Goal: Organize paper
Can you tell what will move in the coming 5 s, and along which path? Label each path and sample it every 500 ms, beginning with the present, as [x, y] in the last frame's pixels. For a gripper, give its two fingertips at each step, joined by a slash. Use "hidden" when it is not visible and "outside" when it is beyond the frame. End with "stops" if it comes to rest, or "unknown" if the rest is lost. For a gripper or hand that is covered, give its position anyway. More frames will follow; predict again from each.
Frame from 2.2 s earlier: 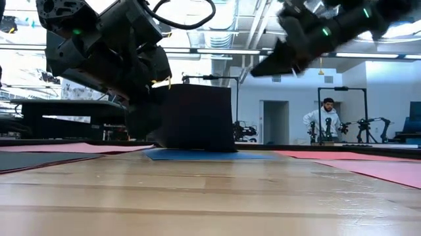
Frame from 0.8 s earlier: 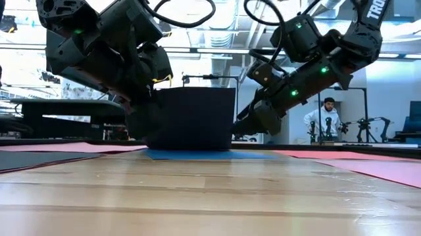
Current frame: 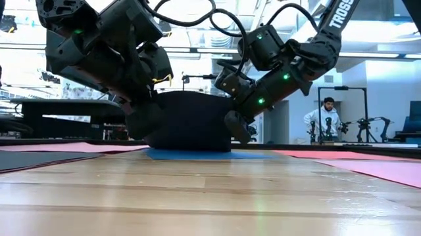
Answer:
black paper sheet: [186, 126] [185, 126] [189, 105] [182, 45] [178, 43] [181, 49] [188, 55] [191, 58] [199, 62] [212, 66] [194, 88]
robot's left gripper: [164, 107]/[164, 107] [164, 107]/[164, 107] [179, 84]/[179, 84] [179, 2]/[179, 2] outside outside outside outside outside outside outside
robot's right gripper: [205, 136]/[207, 127] [206, 130]/[206, 130] [207, 84]/[207, 84] [221, 41]/[221, 41] [220, 30]/[220, 30] [217, 25]/[219, 27] [211, 10]/[214, 16] [212, 13]/[212, 13] [214, 17]/[214, 17] [225, 3]/[225, 3] [241, 54]/[241, 54]

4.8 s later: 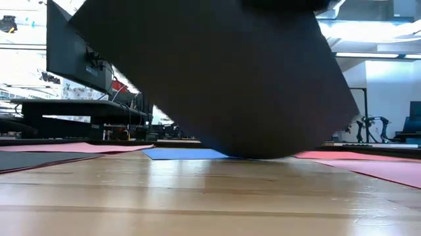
black paper sheet: [219, 69] [158, 82] [169, 100] [178, 107] [183, 121] [178, 187] [179, 187] [189, 187] [206, 187] [212, 187] [212, 187]
robot's left gripper: outside [160, 25]/[161, 21] [142, 89]/[129, 77] [140, 162]/[121, 164] [117, 180]/[99, 180] [110, 181]/[92, 179] [130, 96]/[118, 88] [135, 7]/outside [154, 29]/[151, 22] [169, 37]/[169, 33] [166, 31]/[165, 24]
robot's right gripper: outside [224, 63]/[224, 63] [269, 124]/[269, 124] [265, 123]/[265, 123] [306, 117]/[265, 120] outside/[315, 40] [250, 101]/[258, 124] [263, 167]/[265, 169] [295, 178]/[274, 169] [256, 104]/[241, 104] [211, 113]/[207, 112]

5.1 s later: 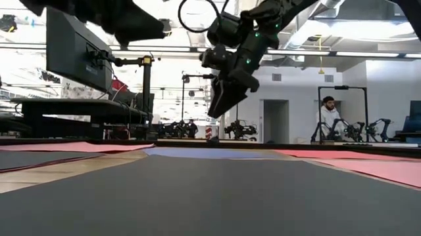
black paper sheet: [212, 187] [212, 187] [212, 187] [212, 187] [212, 187] [212, 187] [215, 187] [222, 186] [229, 184] stops
blue paper sheet: [204, 153] [204, 153] [212, 152] [216, 152] stops
robot's left gripper: [165, 34]/[165, 28] [168, 43]/[168, 38] [168, 48]/[169, 43] [167, 48]/[169, 44] [167, 50]/[168, 46] [165, 56]/[166, 52] [171, 74]/[172, 69] [171, 72]/[172, 67] [171, 72]/[172, 67] [153, 80]/[154, 75] [113, 121]/[115, 121]
robot's right gripper: [213, 117]/[208, 116] [219, 154]/[215, 153] [224, 153]/[228, 154] [228, 150]/[231, 151] [225, 136]/[226, 137] [228, 132]/[219, 135] [247, 170]/[236, 170] [248, 178]/[241, 177] [254, 159]/[246, 159] [228, 132]/[221, 134] [160, 90]/[159, 92]

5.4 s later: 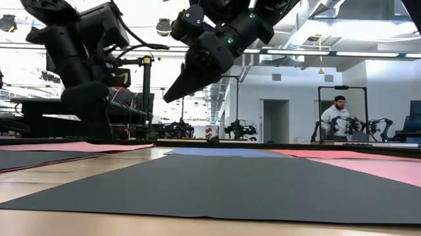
robot's left gripper: [111, 139]/[110, 141] [115, 148]/[112, 153] [109, 142]/[107, 148] [110, 144]/[105, 150] [112, 150]/[106, 157] [114, 141]/[109, 148] [117, 140]/[113, 146] [124, 147]/[126, 151] [114, 135]/[117, 142] [111, 132]/[114, 139] [111, 136]/[112, 138]

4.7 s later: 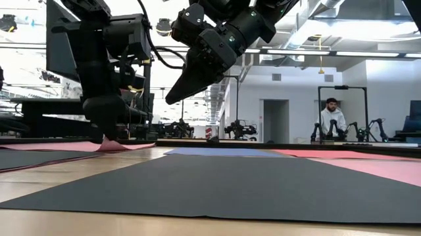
robot's left gripper: [111, 133]/[113, 139] [112, 137]/[112, 137] [109, 136]/[109, 136] [103, 132]/[103, 132] [98, 133]/[98, 133] [100, 133]/[100, 133] [103, 133]/[103, 133] [113, 131]/[113, 131] [115, 122]/[115, 122] stops
robot's right gripper: [168, 98]/[168, 101] [168, 98]/[167, 100] [145, 118]/[148, 116] [120, 129]/[125, 124] [119, 132]/[123, 125] [122, 131]/[126, 125] [133, 130]/[136, 125] [146, 136]/[149, 133] [121, 125]/[124, 119] [120, 143]/[122, 137] [117, 143]/[119, 134]

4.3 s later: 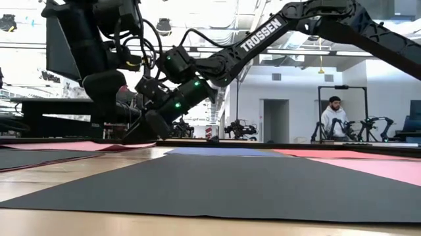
pink paper sheet: [82, 146] [82, 146] [82, 146] [83, 146] [83, 146] [87, 146] [89, 146] [92, 146] stops
robot's left gripper: [117, 121]/[117, 121] [118, 120]/[118, 120] [117, 120]/[117, 120] [118, 120]/[118, 120] [114, 121]/[114, 121] [102, 125]/[102, 125] [92, 145]/[92, 145] [91, 153]/[91, 153] [96, 153]/[96, 153] stops
robot's right gripper: [119, 141]/[121, 135] [118, 145]/[120, 136] [121, 147]/[122, 138] [116, 153]/[118, 143] [116, 156]/[119, 147] [125, 150]/[127, 141] [127, 150]/[129, 142] [135, 147]/[135, 140] [135, 147]/[134, 139] [142, 150]/[140, 140] [134, 145]/[133, 135]

